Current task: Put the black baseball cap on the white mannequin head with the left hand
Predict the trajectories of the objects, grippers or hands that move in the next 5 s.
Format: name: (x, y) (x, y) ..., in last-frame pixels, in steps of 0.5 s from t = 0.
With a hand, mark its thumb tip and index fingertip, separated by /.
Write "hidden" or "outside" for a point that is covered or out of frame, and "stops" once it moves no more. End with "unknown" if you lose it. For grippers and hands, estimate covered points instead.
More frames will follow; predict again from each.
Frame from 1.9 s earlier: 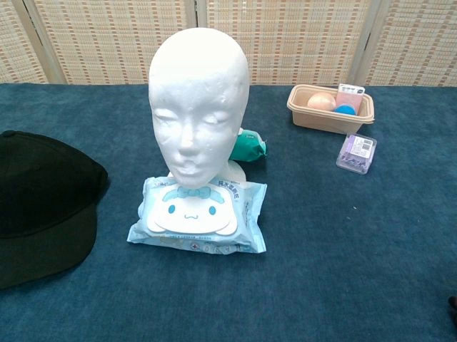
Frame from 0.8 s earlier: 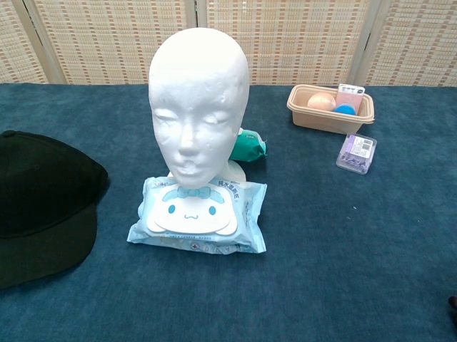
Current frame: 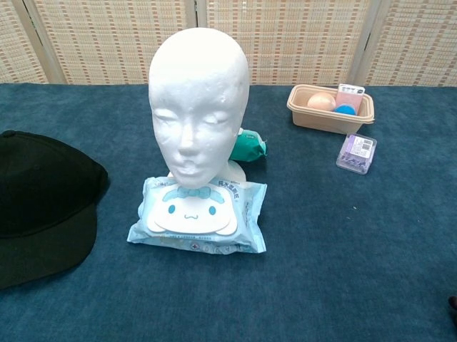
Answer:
black baseball cap: (32, 204) (32, 204) (32, 204) (32, 204) (32, 204) (32, 204) (33, 202) (28, 190) (24, 180) stops
left robot hand: outside outside outside (0, 281)/(8, 232) (0, 281)/(26, 231) (0, 278)/(42, 228) (0, 273)/(40, 223) (0, 260)/(24, 209) (0, 249)/(9, 196) (0, 249)/(1, 197) (0, 256)/(3, 215)

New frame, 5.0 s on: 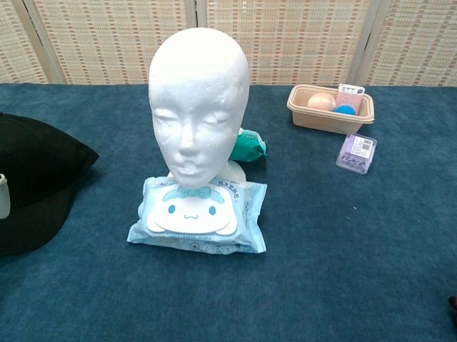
black baseball cap: (23, 179) (23, 179) (23, 179) (23, 179) (23, 179) (24, 177) (26, 166) (28, 159) (29, 153) (30, 146) (31, 137)
left robot hand: (0, 256)/(3, 215) (4, 260)/(13, 223) (5, 262)/(14, 229) (2, 263)/(9, 234) (0, 252)/(4, 235) (0, 241)/(1, 231) (0, 222)/(0, 214) (0, 207)/(2, 198) outside outside outside

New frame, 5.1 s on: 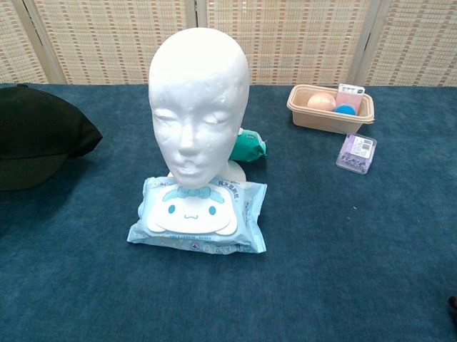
black baseball cap: (31, 135) (33, 126) (32, 124) (31, 120) (28, 117) (24, 113) (21, 109) (33, 97) (35, 79) (33, 48) (39, 21)

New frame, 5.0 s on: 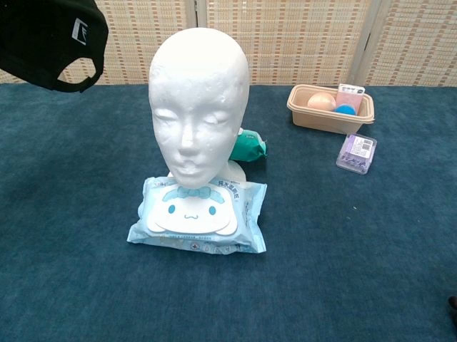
black baseball cap: (39, 21) (56, 3) (80, 0) (117, 0) (129, 0) (156, 0) (176, 0) (174, 0) (179, 0) (180, 6) (183, 16)

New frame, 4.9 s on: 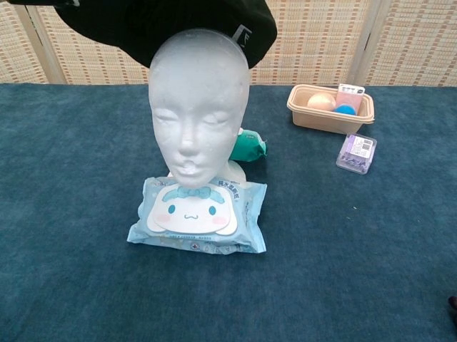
black baseball cap: (182, 14) (188, 24) (194, 36) (196, 47) (196, 58) (197, 66) (199, 69) stops
left robot hand: outside (125, 5)/(127, 3) (141, 56)/(141, 41) (145, 84)/(146, 71) (141, 107)/(143, 96) (135, 133)/(155, 69) (128, 152)/(164, 30) (86, 159)/(117, 46) (38, 150)/(62, 58) outside outside

